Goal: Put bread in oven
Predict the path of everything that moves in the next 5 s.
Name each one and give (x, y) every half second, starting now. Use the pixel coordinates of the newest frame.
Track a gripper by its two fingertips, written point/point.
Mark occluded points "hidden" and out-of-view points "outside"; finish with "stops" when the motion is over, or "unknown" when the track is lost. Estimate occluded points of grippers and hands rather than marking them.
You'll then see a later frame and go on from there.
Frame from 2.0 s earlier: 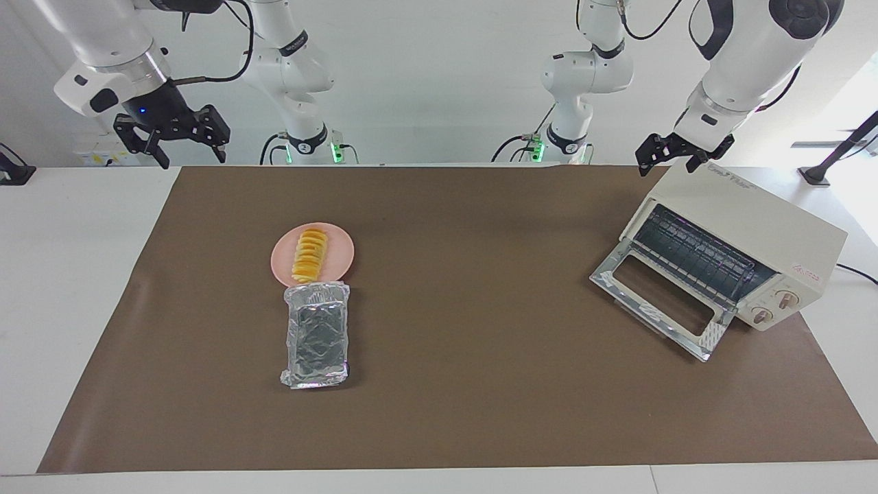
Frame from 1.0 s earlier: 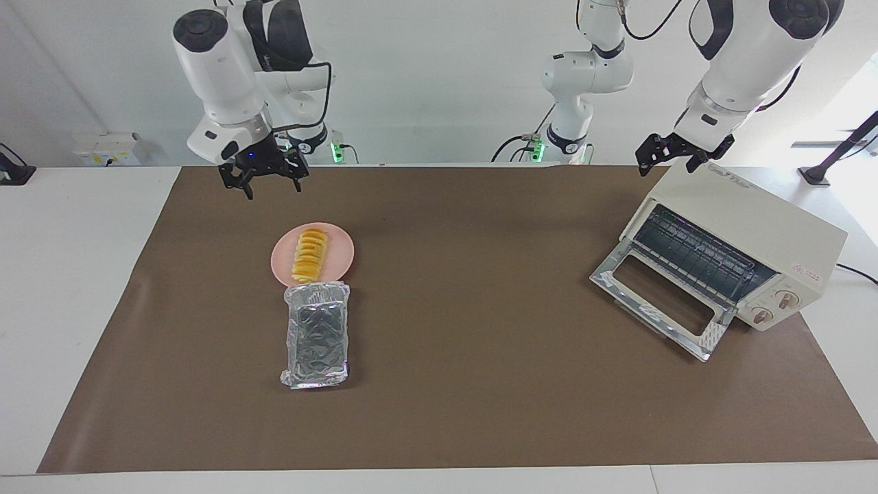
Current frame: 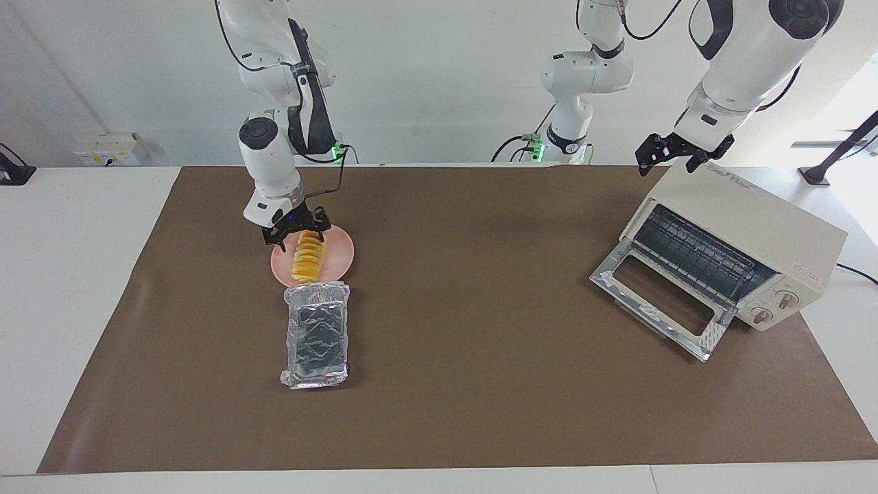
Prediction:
yellow ridged bread: (310, 255) (309, 257) (305, 260) (284, 251) (284, 297) (325, 350) (327, 353) (327, 343) (320, 339) stops
robot's right gripper: (286, 250)/(322, 241) (295, 251)/(319, 246) (305, 250)/(311, 249) (286, 235)/(290, 234) (286, 279)/(291, 278) (322, 333)/(327, 331) (324, 335)/(328, 333) (321, 329)/(333, 323) (275, 318)/(318, 302) (252, 332)/(296, 318) (256, 342)/(297, 329)

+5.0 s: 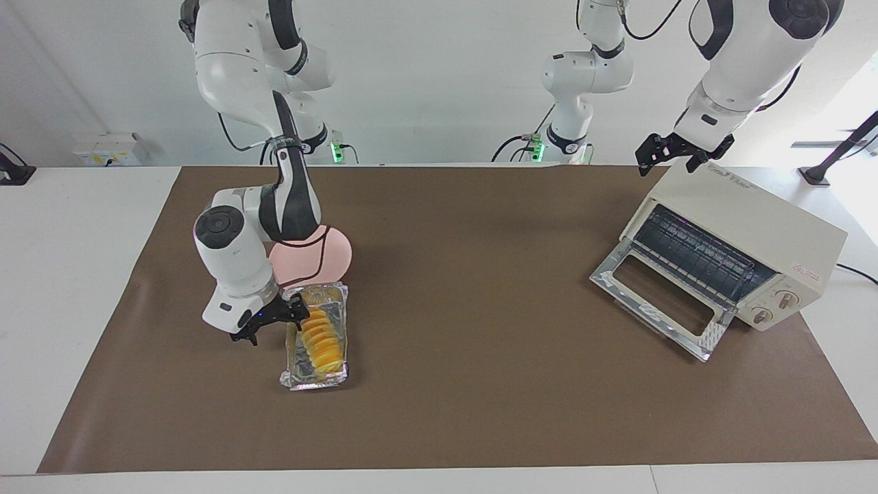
yellow ridged bread: (320, 339) (318, 340) (313, 340) (320, 316) (419, 287) (487, 293) (483, 304) stops
foil tray: (317, 335) (314, 336) (313, 334) (319, 310) (419, 280) (489, 284) (485, 296) stops
robot's left gripper: (645, 172)/(689, 168) (645, 172)/(689, 168) (645, 172)/(689, 168) (645, 172)/(689, 168) (645, 172)/(689, 168) (645, 172)/(689, 168) (645, 172)/(689, 168) (645, 172)/(689, 168) (645, 172)/(689, 168) (634, 170)/(679, 167) (572, 184)/(619, 186)
robot's right gripper: (255, 342)/(297, 329) (270, 342)/(291, 336) (280, 338)/(280, 338) (281, 315)/(281, 315) (393, 276)/(394, 276) (458, 288)/(459, 287) (452, 297)/(453, 297) (435, 282)/(461, 281) (327, 270)/(373, 269) (221, 252)/(271, 245) (175, 177)/(227, 171)

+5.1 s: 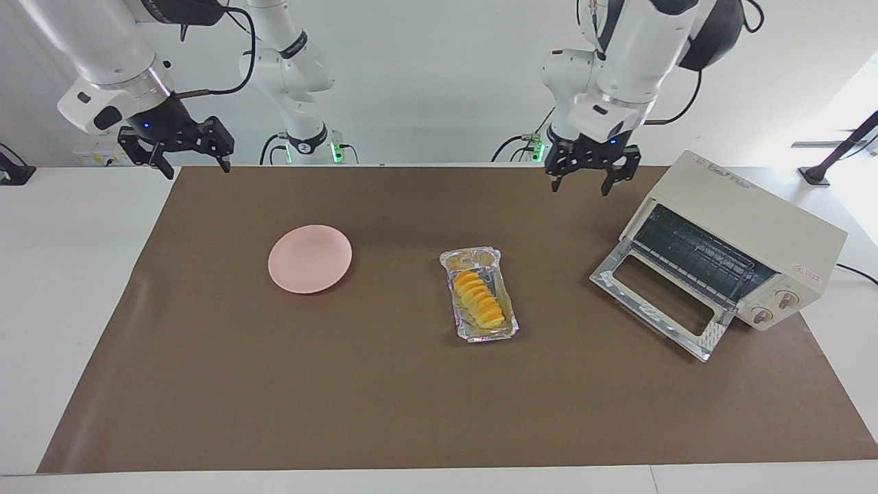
yellow ridged bread: (479, 301) (479, 301) (479, 301) (479, 301) (480, 302) (492, 301) (547, 299) (625, 288) (663, 279) (682, 272) (696, 262)
foil tray: (479, 294) (479, 294) (479, 294) (479, 294) (480, 294) (491, 293) (545, 292) (625, 285) (667, 277) (685, 266) (698, 261)
robot's left gripper: (557, 190)/(603, 193) (441, 255)/(483, 257) (426, 293)/(462, 291) (439, 304)/(466, 301) (444, 304)/(459, 302) (460, 303)/(461, 303) (514, 309)/(515, 308) (610, 304)/(611, 303) (657, 295)/(657, 294) (670, 287)/(670, 287) (685, 279)/(685, 279)

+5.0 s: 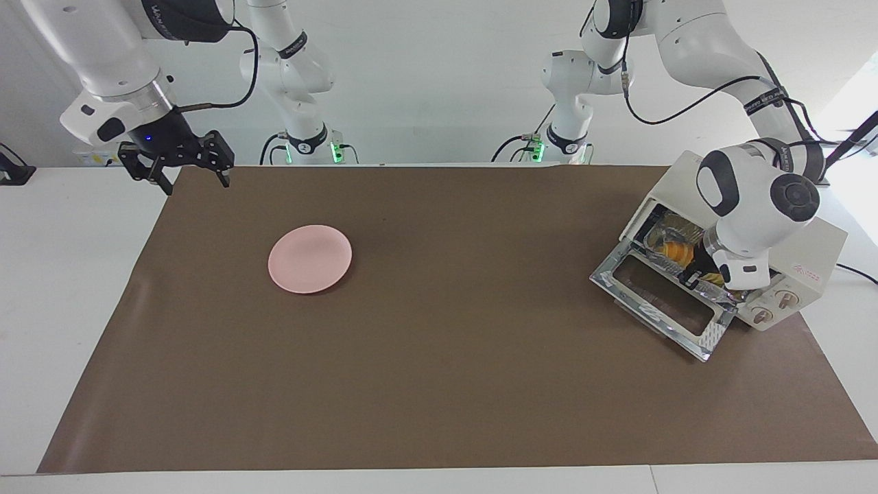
robot's left gripper: (685, 280)/(685, 279) (691, 277)/(691, 277) (689, 280)/(693, 275) (705, 300)/(727, 273) (656, 304)/(685, 281) (658, 218)/(701, 207) (659, 176)/(704, 173) (650, 170)/(696, 169) stops

